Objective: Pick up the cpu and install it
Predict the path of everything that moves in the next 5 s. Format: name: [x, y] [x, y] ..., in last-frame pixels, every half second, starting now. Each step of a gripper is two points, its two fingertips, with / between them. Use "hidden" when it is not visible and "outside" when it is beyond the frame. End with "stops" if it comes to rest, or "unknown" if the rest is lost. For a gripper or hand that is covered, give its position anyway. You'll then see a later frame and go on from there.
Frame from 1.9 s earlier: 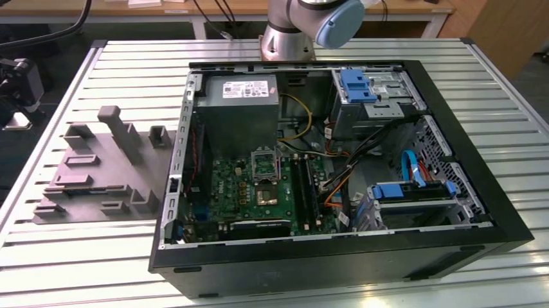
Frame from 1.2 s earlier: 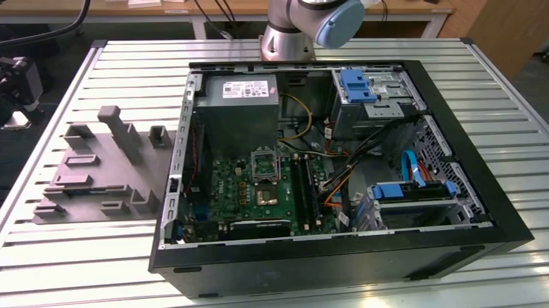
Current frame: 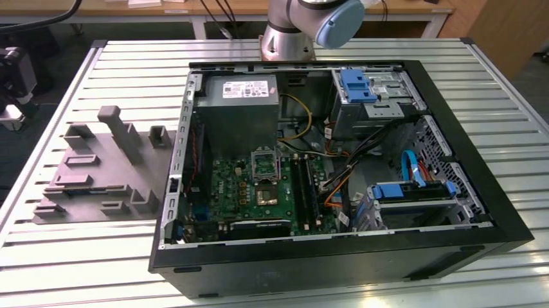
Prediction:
square silver CPU: [9, 113] [5, 108] [2, 104] [0, 102] [0, 101] [0, 100] [1, 100] [6, 101] [8, 101] stops
gripper: [34, 123]/[8, 125] [30, 119]/[3, 121] [26, 116]/outside [25, 114]/outside [24, 113]/outside [23, 113]/outside [26, 112]/outside [30, 112]/[3, 114] [32, 112]/[5, 114] stops

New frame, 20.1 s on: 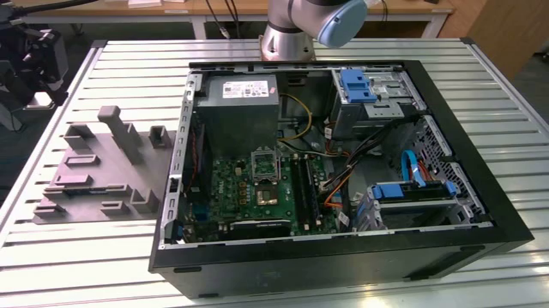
square silver CPU: [39, 100] [43, 100] [46, 100] [50, 100] [53, 100] [55, 100] [56, 100] [60, 99] [63, 99] [67, 99] [69, 99]
gripper: [62, 110]/[35, 112] [63, 110]/[36, 112] [64, 110]/[38, 112] [69, 110]/[42, 111] [76, 109]/[49, 111] [77, 109]/[50, 111] [78, 109]/[51, 111] [79, 109]/[52, 111] [89, 109]/[62, 110] stops

